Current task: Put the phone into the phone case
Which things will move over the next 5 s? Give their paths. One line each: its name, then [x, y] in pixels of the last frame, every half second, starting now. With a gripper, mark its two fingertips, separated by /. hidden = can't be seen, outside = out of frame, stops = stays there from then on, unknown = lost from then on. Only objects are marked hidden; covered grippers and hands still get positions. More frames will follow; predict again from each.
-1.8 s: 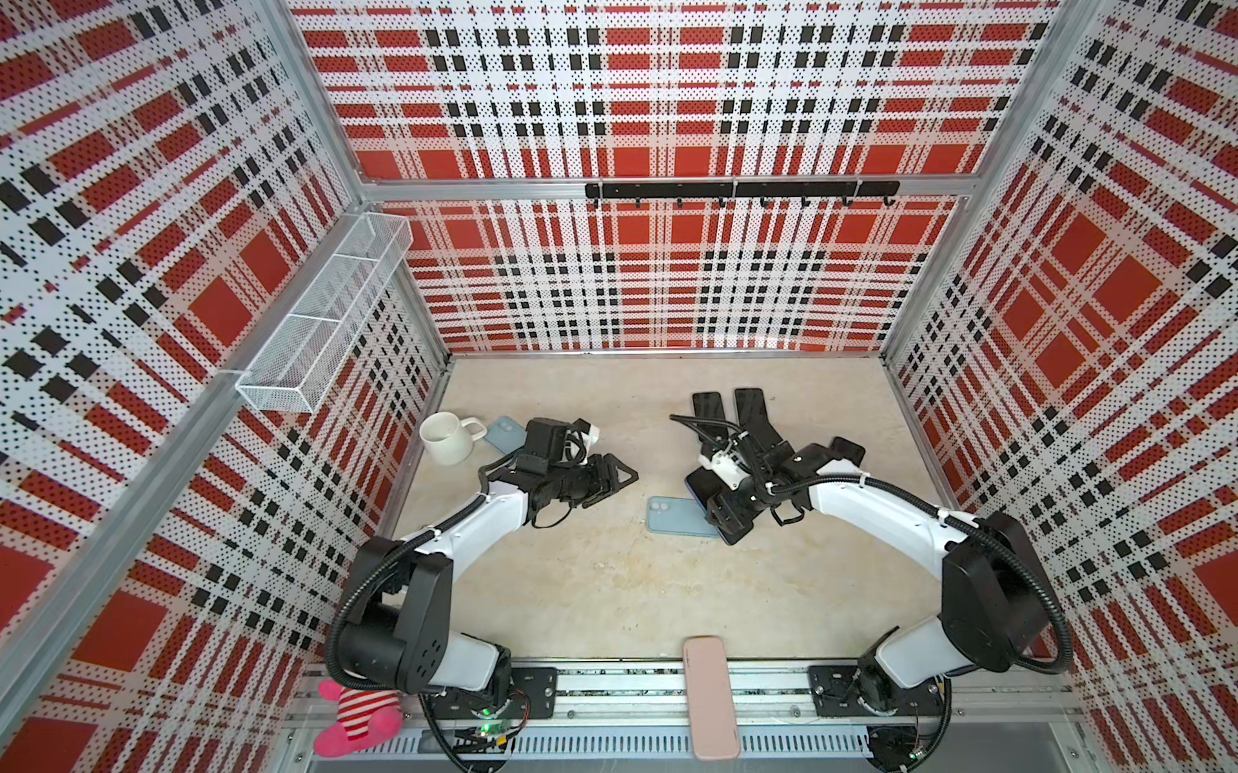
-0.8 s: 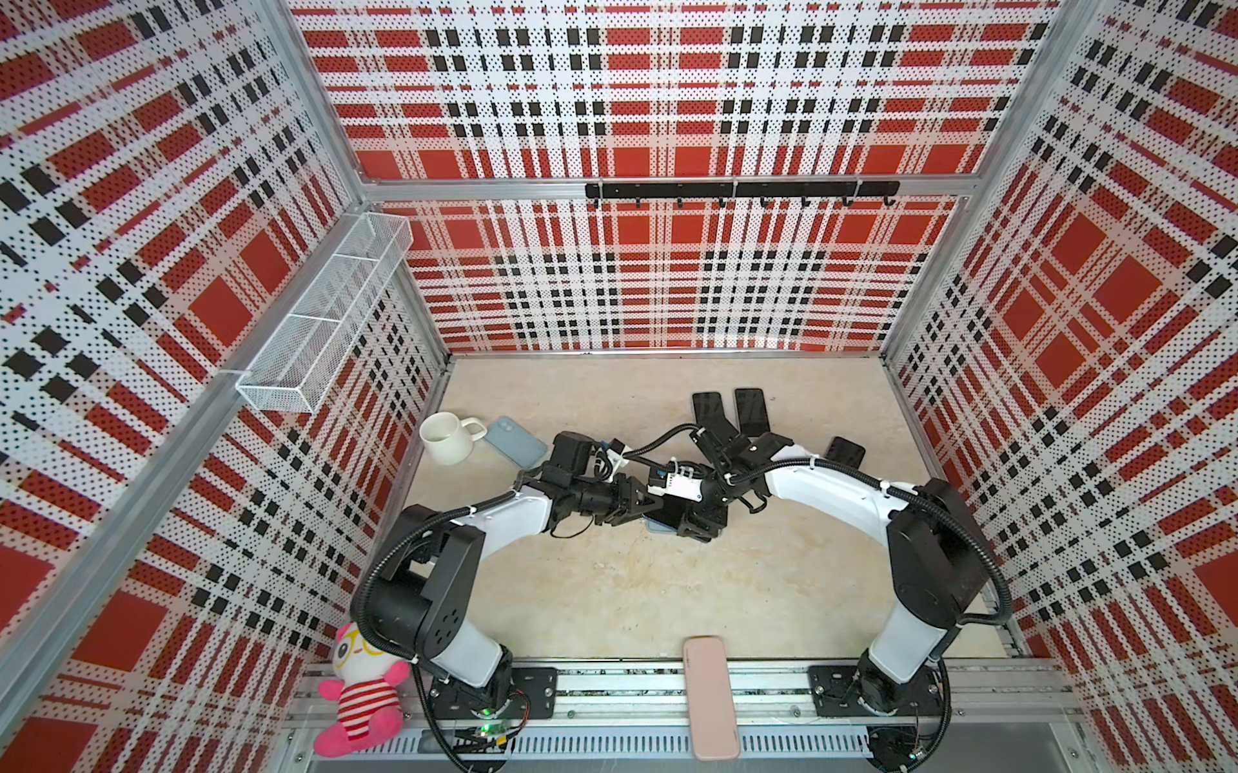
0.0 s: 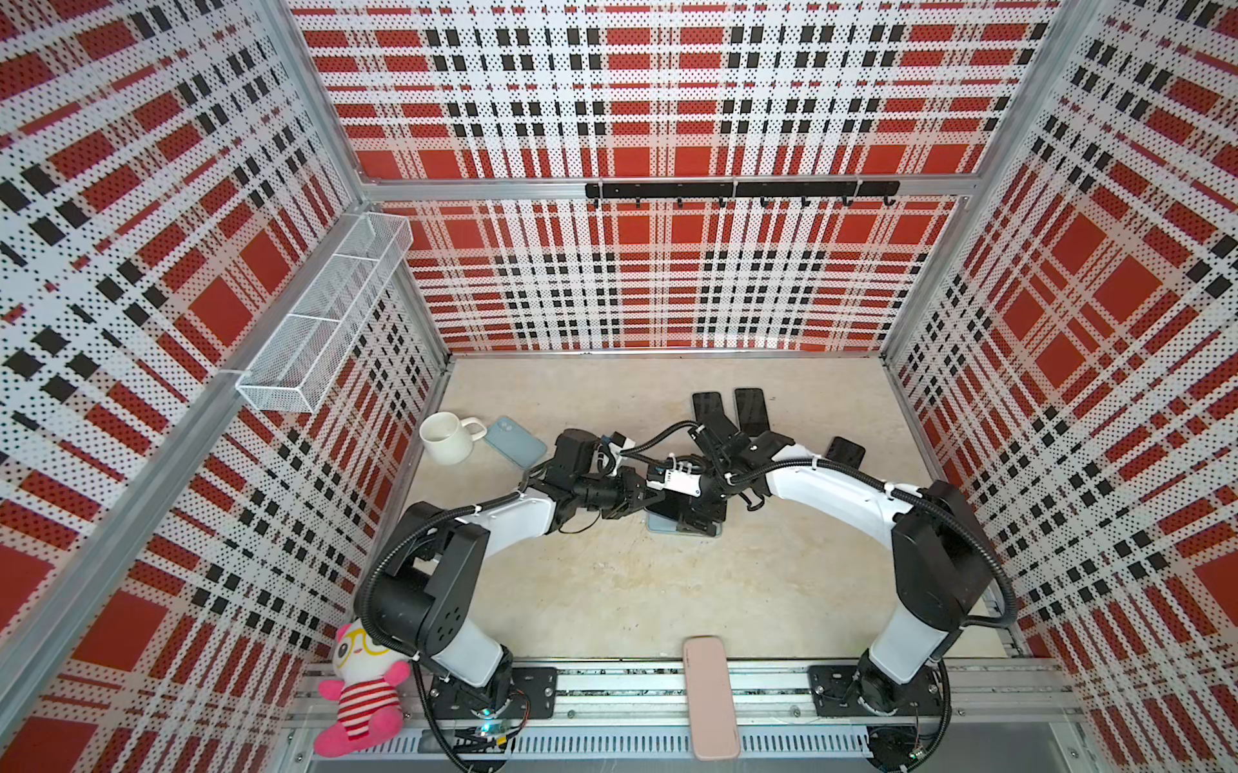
black phone: [685, 508] [675, 481] [675, 465] [689, 476] [696, 483] [701, 478] [719, 493] [730, 510] [729, 513] [718, 512] [708, 510]
robot's left gripper: [662, 497]/[664, 496] [656, 478]/[658, 476] [659, 464]/[661, 462] [673, 475]/[674, 474] [676, 484]/[677, 482] [667, 489]/[674, 479] [629, 484]/[655, 474] [643, 507]/[664, 503] [648, 514]/[666, 511] stops
robot's right gripper: [679, 528]/[685, 484] [735, 459]/[777, 439] [742, 478]/[765, 484] [726, 476]/[732, 484] [717, 478]/[718, 483] [714, 474]/[714, 475] [749, 479]/[750, 480] [750, 505]/[752, 506] [749, 503]/[750, 504] [735, 504]/[737, 505] [727, 504]/[728, 505]

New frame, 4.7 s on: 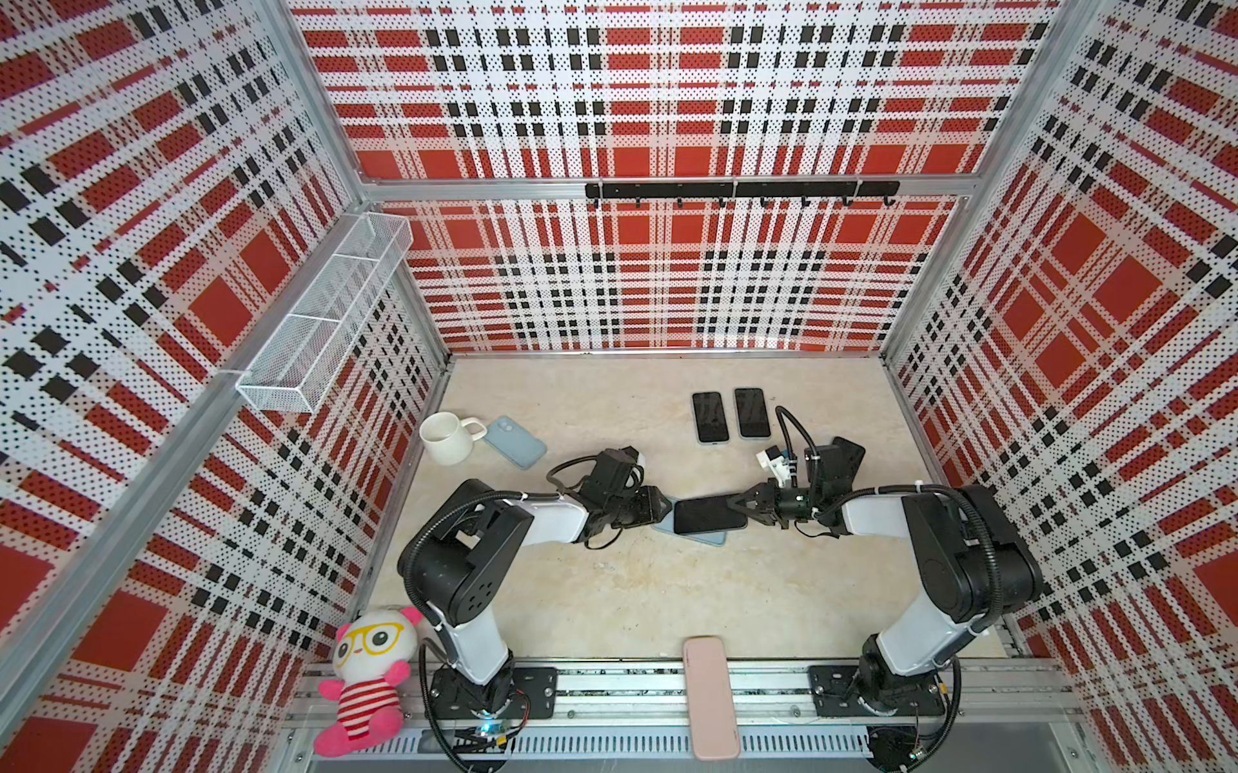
robot's right gripper: [728, 505]/[730, 507] [724, 503]/[725, 504] [710, 502]/[711, 503] [707, 506]/[708, 507] [708, 509]/[718, 514] [717, 505]/[731, 509] [729, 524]/[736, 525] stops

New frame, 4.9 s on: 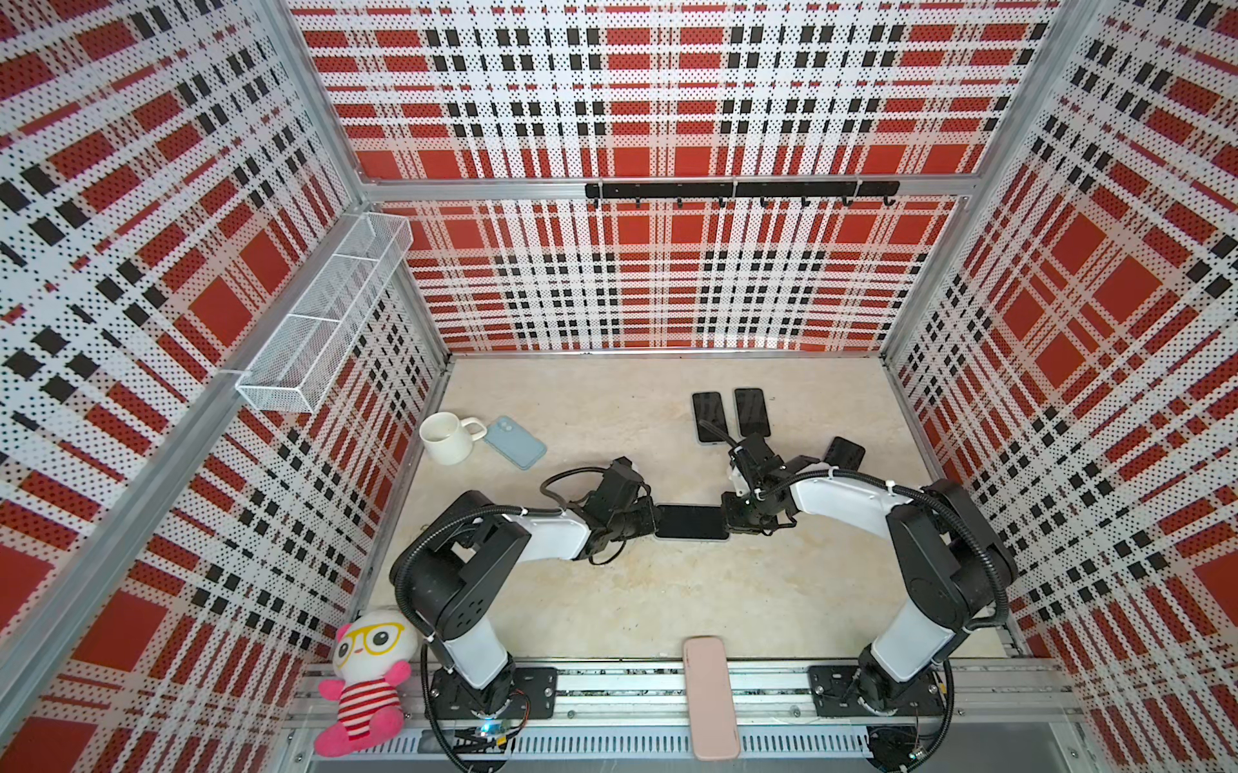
black phone: [693, 522] [693, 522] [693, 522] [693, 522] [691, 523] [669, 531] [663, 533] [664, 533] [665, 532] [666, 487] [667, 414]
light blue phone case: [693, 524] [693, 524] [693, 524] [693, 524] [691, 525] [669, 532] [663, 533] [664, 533] [665, 532] [666, 487] [667, 414]
robot's left gripper: [654, 519]/[660, 518] [654, 518]/[660, 517] [654, 517]/[660, 516] [649, 510]/[667, 508] [617, 529]/[644, 523] [614, 542]/[644, 534] [622, 541]/[668, 536] [634, 536]/[681, 542] [644, 534]/[682, 542] [640, 467]/[672, 470] [653, 419]/[683, 417]
robot's right gripper: [724, 534]/[729, 534] [722, 512]/[736, 511] [717, 518]/[728, 517] [721, 502]/[734, 501] [715, 502]/[722, 500] [685, 562]/[691, 560] [708, 508]/[736, 505] [722, 523]/[756, 520] [727, 519]/[761, 516] [733, 512]/[766, 509] [739, 519]/[773, 516]

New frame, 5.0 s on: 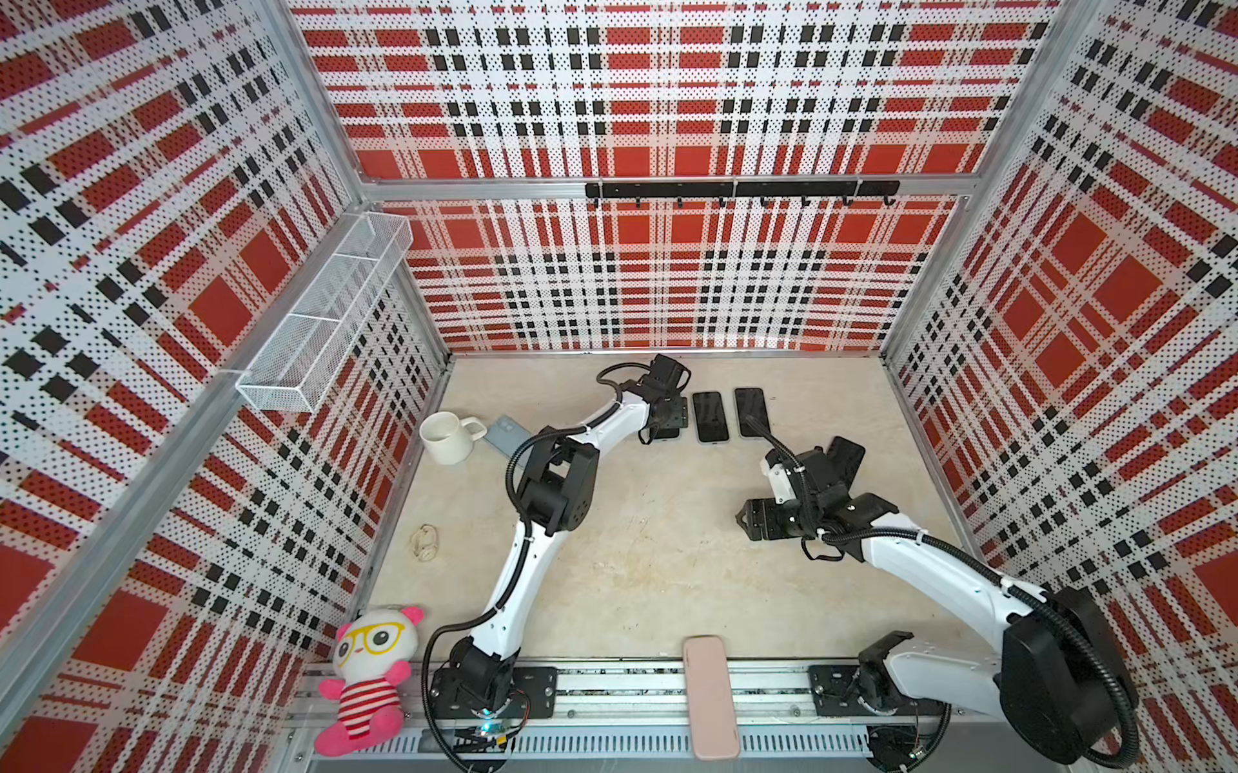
light blue phone case: [515, 441] [515, 441] [515, 441] [515, 443] [530, 453] [572, 480] [639, 523] [660, 532] stops
robot's left gripper: [653, 419]/[683, 417] [651, 422]/[689, 422] [532, 433]/[573, 433] [522, 459]/[553, 460] [550, 460]/[561, 462] [597, 481]/[600, 481] [676, 519]/[681, 519] [723, 526]/[745, 526] [682, 486]/[727, 486] [614, 489]/[656, 482] [618, 489]/[659, 481]
robot's right gripper: [739, 519]/[773, 516] [744, 510]/[779, 508] [750, 501]/[785, 500] [752, 501]/[787, 499] [761, 501]/[796, 499] [771, 496]/[817, 495] [790, 488]/[835, 492] [806, 487]/[853, 498] [828, 463]/[877, 480] [826, 453]/[871, 471] [820, 467]/[863, 485]

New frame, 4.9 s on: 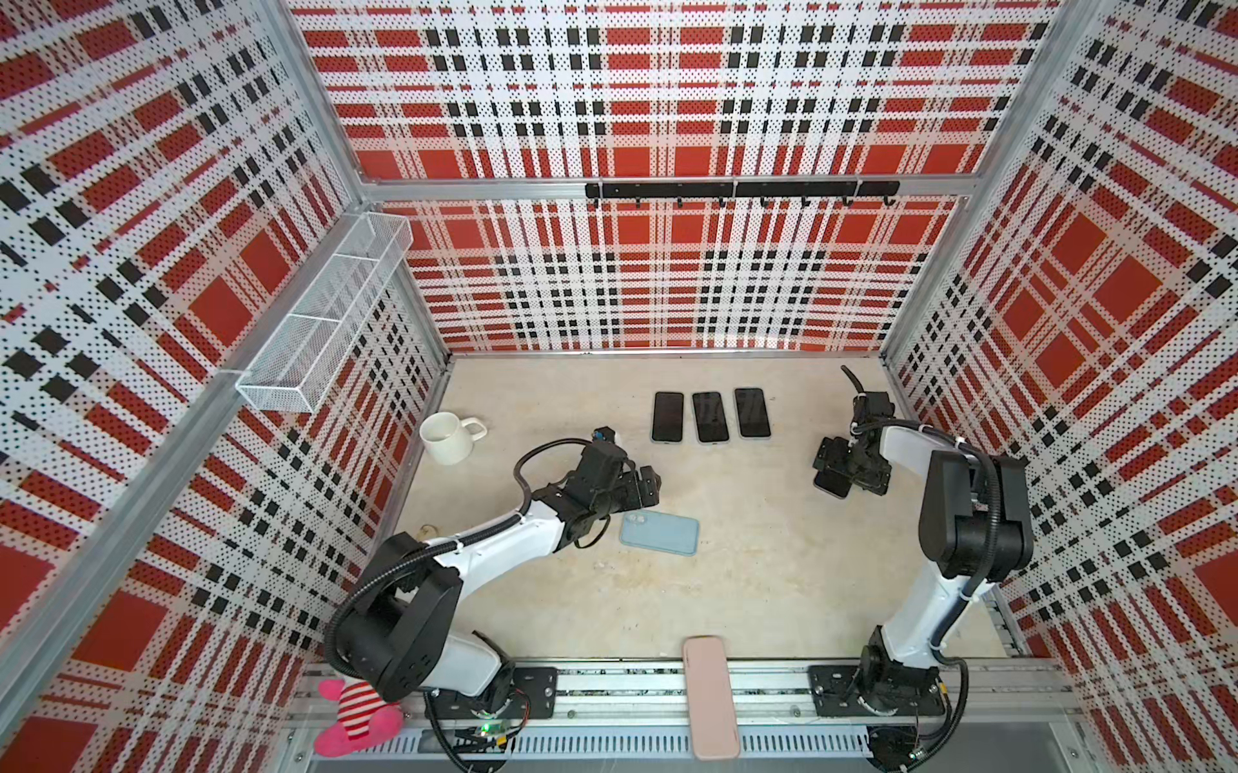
black phone: [836, 468] [814, 475] [793, 483] [761, 490] [708, 485] [696, 498] [693, 504] [685, 479] [690, 468] [701, 468] [711, 460]
robot's left gripper: [618, 488]/[658, 480] [620, 490]/[660, 482] [643, 472]/[680, 461] [633, 455]/[659, 443] [650, 472]/[673, 462] [671, 481]/[682, 475] [678, 488]/[681, 486] [658, 460]/[661, 458] [664, 446]/[665, 444] [675, 450]/[676, 448] [669, 452]/[675, 438]
robot's right gripper: [820, 466]/[863, 485] [823, 462]/[859, 476] [813, 478]/[846, 488] [747, 495]/[774, 486] [698, 499]/[712, 474] [689, 516]/[698, 489] [690, 517]/[701, 481] [747, 452]/[776, 448] [728, 471]/[733, 481] [716, 469]/[716, 472] [728, 458]/[728, 459]

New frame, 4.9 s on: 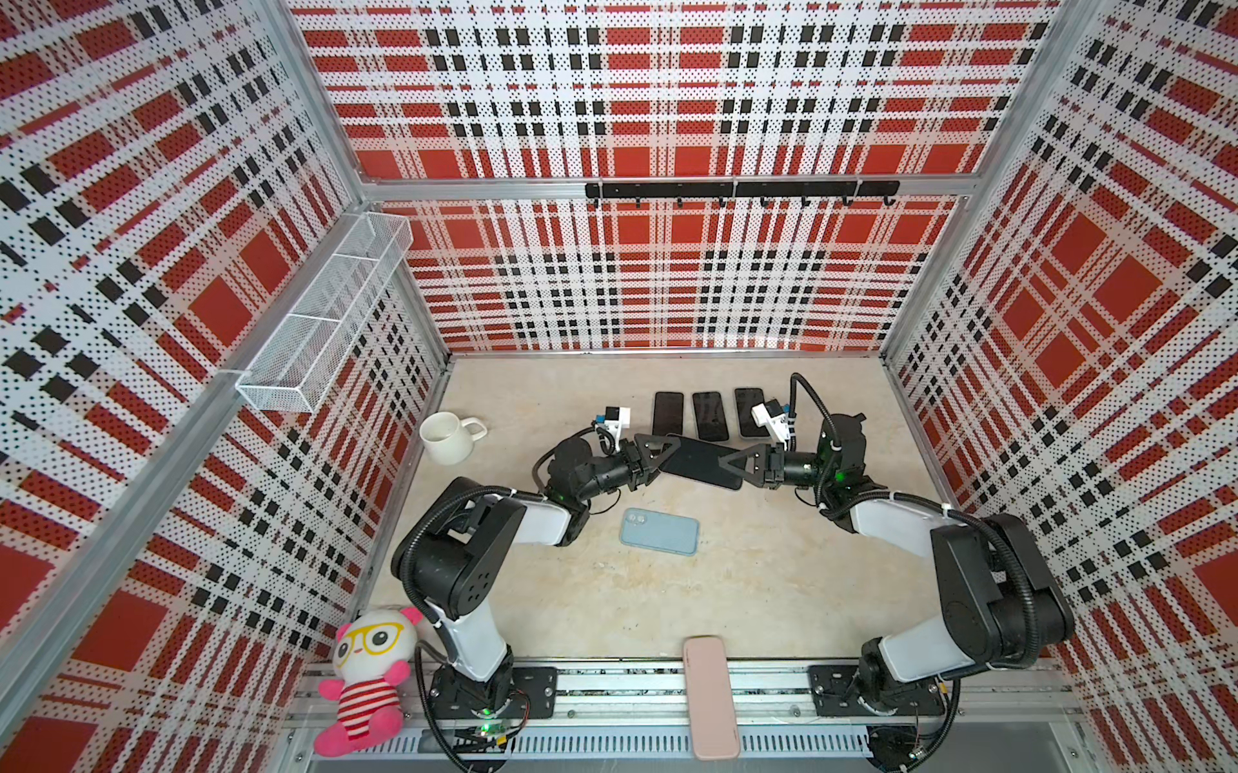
black phone: [702, 462] [737, 456] [714, 504] [706, 519] [706, 523] [703, 524] [699, 526] [696, 524] [692, 519] [687, 521] [681, 529]
robot's left gripper: [676, 452]/[679, 442] [627, 451]/[644, 439] [621, 507]/[639, 501] [636, 522]/[640, 521] [637, 524]/[652, 520] [641, 528]/[655, 522] [644, 526]/[657, 519] [643, 526]/[657, 519] [641, 523]/[654, 516] stops
robot's right gripper: [721, 462]/[721, 463] [753, 458]/[754, 459] [730, 503]/[731, 505] [718, 522]/[720, 524] [718, 522]/[719, 524] [715, 521]/[717, 522] [712, 522]/[714, 524] [709, 521]/[710, 523] [704, 518]/[706, 520] [702, 520]/[704, 522] [694, 530]/[696, 532]

